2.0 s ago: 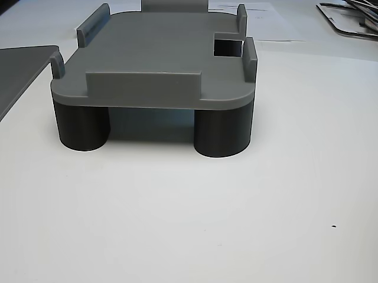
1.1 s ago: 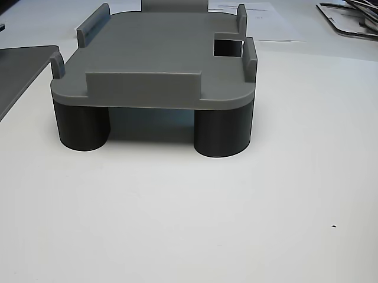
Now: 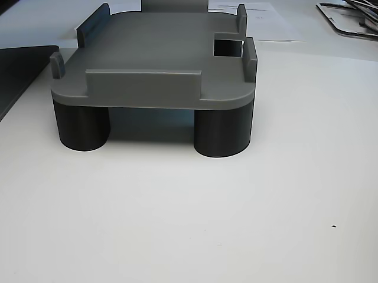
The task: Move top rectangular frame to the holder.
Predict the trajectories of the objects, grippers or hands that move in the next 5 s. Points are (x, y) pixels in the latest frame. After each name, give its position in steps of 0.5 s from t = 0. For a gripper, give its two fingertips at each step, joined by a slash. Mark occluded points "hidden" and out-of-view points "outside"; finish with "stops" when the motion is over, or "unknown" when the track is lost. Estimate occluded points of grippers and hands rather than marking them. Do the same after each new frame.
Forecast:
black rectangular frame with tan tape: hidden hidden hidden (162, 13) (159, 20) (157, 26) (159, 33) (160, 40) (161, 44) stops
black robot gripper: outside outside outside (74, 43)/(87, 37) (72, 48)/(86, 42) (70, 52)/(84, 45) outside outside outside outside outside

